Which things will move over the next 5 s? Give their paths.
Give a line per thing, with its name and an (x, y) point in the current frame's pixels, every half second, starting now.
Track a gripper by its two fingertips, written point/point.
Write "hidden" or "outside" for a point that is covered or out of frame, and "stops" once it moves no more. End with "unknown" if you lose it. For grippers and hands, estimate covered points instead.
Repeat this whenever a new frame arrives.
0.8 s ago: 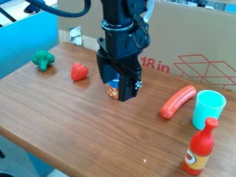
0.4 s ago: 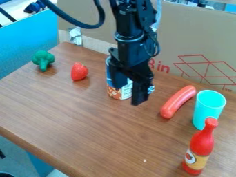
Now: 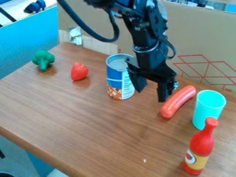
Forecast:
red toy sausage: (178, 101) (178, 101) (178, 101) (163, 93) (148, 84) (132, 76) (77, 75) (46, 78) (37, 84) (29, 89) (29, 89)
turquoise plastic cup: (208, 109) (208, 109) (208, 109) (210, 110) (212, 110) (214, 111) stops
black robot gripper: (140, 91)/(162, 101) (149, 96)/(171, 105) (158, 100)/(181, 108) (142, 94)/(164, 103) (127, 88)/(147, 98) (111, 81)/(130, 93) (58, 82)/(76, 90) (29, 87)/(46, 93) (21, 93)/(37, 98) (16, 95)/(32, 98) (16, 76)/(38, 80)

